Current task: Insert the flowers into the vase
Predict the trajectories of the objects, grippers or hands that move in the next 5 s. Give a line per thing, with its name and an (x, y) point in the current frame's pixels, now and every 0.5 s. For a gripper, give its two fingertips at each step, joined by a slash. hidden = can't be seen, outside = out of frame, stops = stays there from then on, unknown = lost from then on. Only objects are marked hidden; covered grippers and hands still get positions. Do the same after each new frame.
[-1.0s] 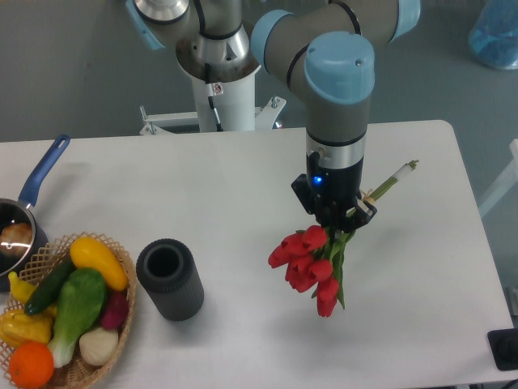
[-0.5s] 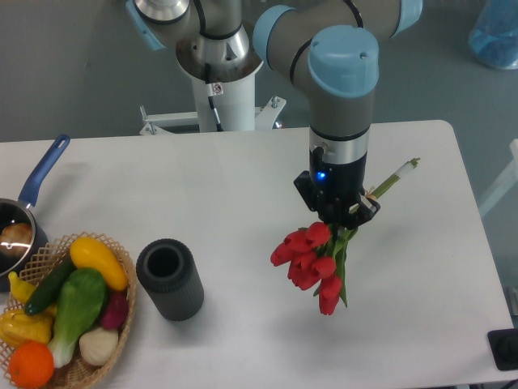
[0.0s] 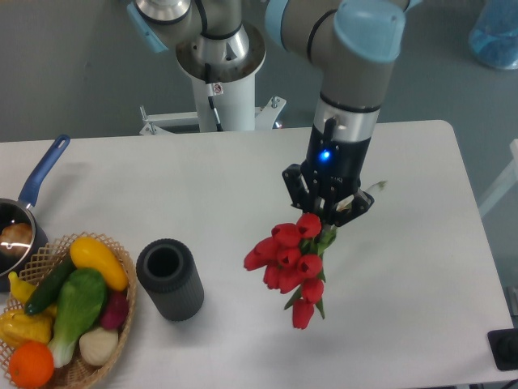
red tulip bouquet: (299, 258) (242, 263) (180, 255) (133, 251) (84, 256) (66, 260) (73, 262) (94, 269) (115, 277) (136, 278) (154, 270)
gripper: (315, 235)/(315, 235) (262, 243)/(262, 243) (214, 236)/(214, 236) (164, 231)/(164, 231) (109, 241)/(109, 241) (93, 248)/(93, 248) (102, 249)/(102, 249) (114, 254)/(114, 254) (127, 264)/(127, 264) (156, 270)/(152, 265) (188, 282)/(158, 246)

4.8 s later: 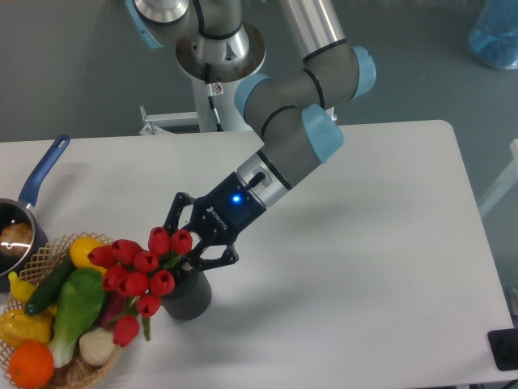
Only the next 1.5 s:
red tulip bouquet: (146, 276) (163, 261) stops
gripper: (167, 273)/(157, 260) (205, 281)/(169, 241) (260, 265)/(219, 232) (320, 251)/(273, 224)

